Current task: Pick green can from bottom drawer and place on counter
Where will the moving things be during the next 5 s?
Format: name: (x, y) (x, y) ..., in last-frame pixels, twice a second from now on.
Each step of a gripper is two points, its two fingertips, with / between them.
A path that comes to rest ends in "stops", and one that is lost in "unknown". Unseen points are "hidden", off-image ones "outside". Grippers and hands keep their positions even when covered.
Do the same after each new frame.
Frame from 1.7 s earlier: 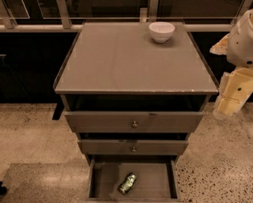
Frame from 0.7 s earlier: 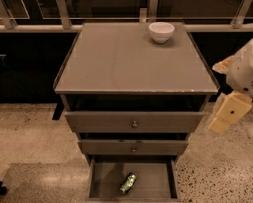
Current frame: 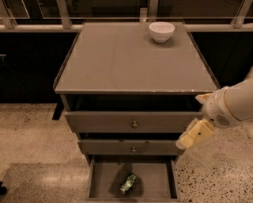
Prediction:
robot gripper with yellow fingers: (178, 145)/(196, 98) (174, 142)/(197, 96) (161, 146)/(189, 110) (147, 152)/(178, 127) (144, 152)/(176, 129) (140, 160)/(173, 142) (137, 169)/(169, 154) (134, 175)/(165, 163) (134, 176)/(164, 167) (128, 177)/(157, 169) (123, 177)/(151, 170)

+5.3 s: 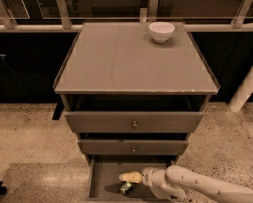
green can: (128, 184) (128, 184) (128, 184) (128, 184) (128, 184) (128, 184) (128, 184) (127, 184) (125, 186) (123, 187) (122, 188)
robot gripper with yellow fingers: (120, 177)/(148, 170) (121, 177)/(147, 169) (122, 176)/(145, 167) (121, 177)/(144, 168) (121, 178)/(143, 169) (119, 179)/(141, 170) (117, 181)/(140, 173) (114, 184)/(137, 175) (111, 185)/(133, 176) (110, 185)/(131, 176) (109, 186)/(130, 177)

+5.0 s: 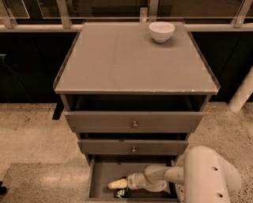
green can: (122, 188) (121, 187) (120, 187) (118, 186) (117, 186) (117, 186) (114, 186) (117, 186) (119, 185) (121, 184) (122, 184)
robot gripper with yellow fingers: (109, 186)/(130, 177) (108, 187)/(129, 177) (109, 188)/(129, 178) (108, 188)/(128, 178) (104, 188)/(125, 177) (103, 184)/(122, 176) (106, 184)/(119, 178) (109, 183)/(118, 179) (106, 184)/(120, 178) (104, 186)/(123, 177) (103, 187)/(124, 177)

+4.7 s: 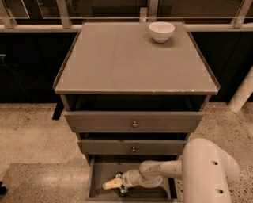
green can: (122, 184) (122, 184) (121, 184) (121, 184) (116, 183) (116, 183) (113, 185) (110, 186) (110, 186) (111, 186) (120, 184)
robot gripper with yellow fingers: (103, 187)/(124, 176) (103, 187)/(123, 177) (102, 188)/(123, 178) (101, 189)/(122, 179) (99, 189)/(120, 179) (102, 187)/(119, 180) (104, 186)/(116, 181) (106, 185)/(113, 182) (107, 185)/(113, 182) (108, 185)/(114, 181) (119, 183)/(125, 180)

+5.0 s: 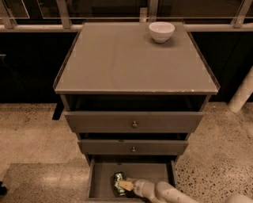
green can: (120, 184) (132, 185) (135, 186) (134, 187) (135, 184) (132, 178) (131, 175) (129, 172) (128, 164) (127, 156) (125, 152)
robot gripper with yellow fingers: (119, 183)/(125, 180) (132, 185)/(137, 181) (136, 185)/(140, 181) (135, 186)/(139, 182) (135, 184)/(140, 178) (132, 177)/(137, 171) (130, 174)/(136, 167) (129, 172)/(135, 164) (127, 165)/(135, 154) (125, 159)/(134, 146) (123, 155)/(133, 141)

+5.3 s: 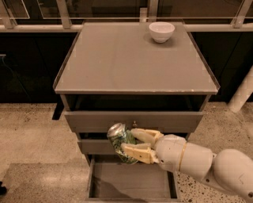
green can: (124, 144) (120, 118) (119, 90) (118, 88) (122, 74) (132, 59) (145, 51) (150, 56) (151, 57) stops
robot gripper with yellow fingers: (122, 147)/(131, 132) (117, 121)/(127, 105) (115, 93)/(126, 75) (114, 91)/(125, 73) (119, 76)/(129, 60) (129, 60)/(138, 45) (142, 51)/(150, 38) (146, 55)/(154, 44) (147, 57)/(156, 47) stops

